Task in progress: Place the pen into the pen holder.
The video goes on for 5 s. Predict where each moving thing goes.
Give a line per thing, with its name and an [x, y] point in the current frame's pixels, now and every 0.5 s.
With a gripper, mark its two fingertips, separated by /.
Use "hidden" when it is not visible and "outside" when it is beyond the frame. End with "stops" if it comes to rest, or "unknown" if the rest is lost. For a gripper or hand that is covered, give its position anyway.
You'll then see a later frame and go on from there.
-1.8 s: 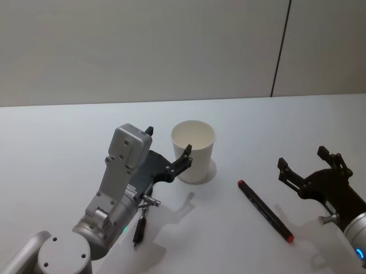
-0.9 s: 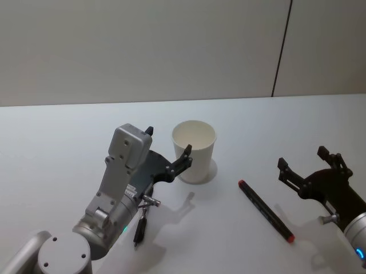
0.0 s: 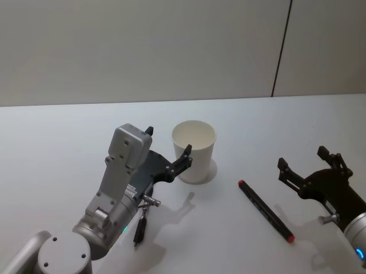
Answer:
black marker with red ends: [266, 211] [266, 211] [266, 211] [266, 211] [266, 211] [266, 211] [266, 211] [266, 211] [265, 211] [265, 204] [265, 184]
robot's right gripper: [281, 163]/[319, 151] [275, 160]/[313, 148] [260, 160]/[297, 149] [249, 168]/[285, 159] [237, 184]/[270, 172] [232, 197]/[264, 182] [238, 201]/[270, 186] [244, 202]/[263, 192] [250, 199]/[256, 196] [250, 193]/[256, 190] [251, 172]/[257, 169]

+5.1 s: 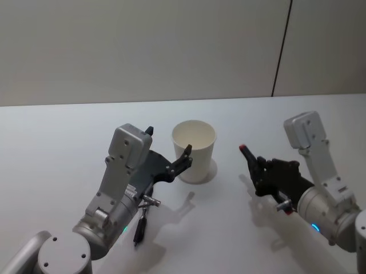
black marker with red ends: [265, 180] [264, 152] [248, 126] [231, 100] [214, 73] [201, 81] [189, 103] [187, 134] [192, 142] [198, 149] [201, 154]
robot's right gripper: [252, 167]/[258, 163] [250, 141]/[257, 137] [244, 110]/[250, 106] [225, 77]/[232, 71] [201, 62]/[207, 57] [186, 70]/[191, 64] [175, 77]/[181, 72] [165, 84]/[179, 71] [158, 91]/[186, 65] [165, 87]/[196, 61] [189, 83]/[226, 60]

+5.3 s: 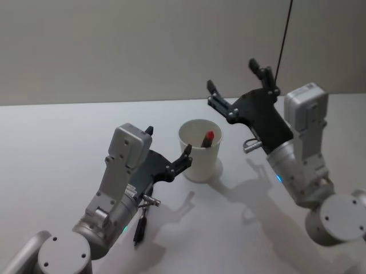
robot's left gripper: [150, 132]/[187, 150] [150, 132]/[187, 150] [150, 132]/[187, 150] [150, 132]/[187, 150] [150, 132]/[186, 150] [139, 141]/[175, 157] [123, 158]/[160, 173] [116, 182]/[153, 195] [117, 205]/[154, 217] [121, 217]/[157, 231] [128, 221]/[153, 231]
robot's right gripper: [210, 84]/[250, 64] [241, 94]/[286, 77] [264, 105]/[312, 91] [284, 116]/[331, 104] [291, 121]/[339, 110] [293, 122]/[341, 112] stops

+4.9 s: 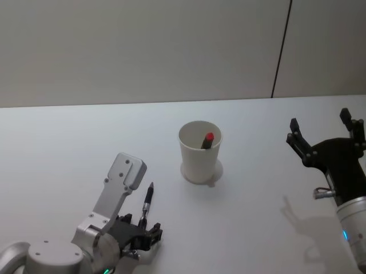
black and silver ballpoint pen: [144, 214] [143, 214] [142, 214] [141, 214] [140, 214] [138, 210] [130, 190] [119, 158] [125, 127] [137, 101] [163, 88]
robot's left gripper: [128, 221]/[154, 231] [127, 222]/[149, 231] [125, 220]/[143, 228] [126, 219]/[141, 226] [130, 221]/[138, 225] [130, 220]/[137, 223] [122, 198]/[129, 201] [110, 165]/[118, 168] [110, 134]/[118, 136] [128, 110]/[136, 113] [153, 98]/[160, 102]

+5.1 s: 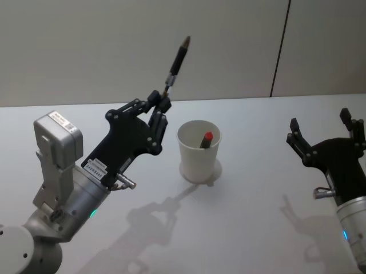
black and silver ballpoint pen: [169, 85] [196, 95] [214, 120] [220, 133] [221, 136] stops
robot's left gripper: [158, 97]/[166, 102] [185, 105]/[191, 112] [204, 125]/[209, 134] [210, 135]/[214, 144] [212, 138]/[216, 147] stops
robot's right gripper: [294, 123]/[341, 113] [294, 123]/[341, 113] [294, 123]/[341, 113] [294, 123]/[341, 113] [288, 128]/[335, 115] [272, 141]/[317, 123] [261, 154]/[302, 129] [256, 156]/[296, 127] [243, 151]/[280, 121] [227, 148]/[264, 116] [219, 137]/[254, 107]

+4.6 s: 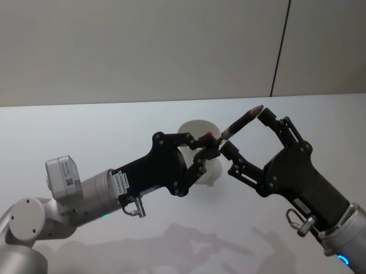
black and silver ballpoint pen: [222, 138] [222, 138] [222, 137] [227, 137] [240, 136] [241, 135] [243, 134] [253, 127] [267, 113] [264, 102] [242, 98]
robot's left gripper: [212, 139]/[216, 149] [212, 139]/[216, 149] [212, 139]/[216, 149] [212, 139]/[216, 149] [212, 137]/[218, 151] [209, 124]/[224, 163] [206, 119]/[226, 169] stops
robot's right gripper: [225, 146]/[262, 115] [219, 134]/[251, 107] [228, 121]/[243, 109] [236, 118]/[242, 113] [237, 116]/[243, 111] [237, 114]/[243, 109] [238, 113]/[245, 108] [248, 108]/[255, 103] [264, 92]/[272, 88] [262, 79]/[270, 76] [236, 79]/[243, 77]

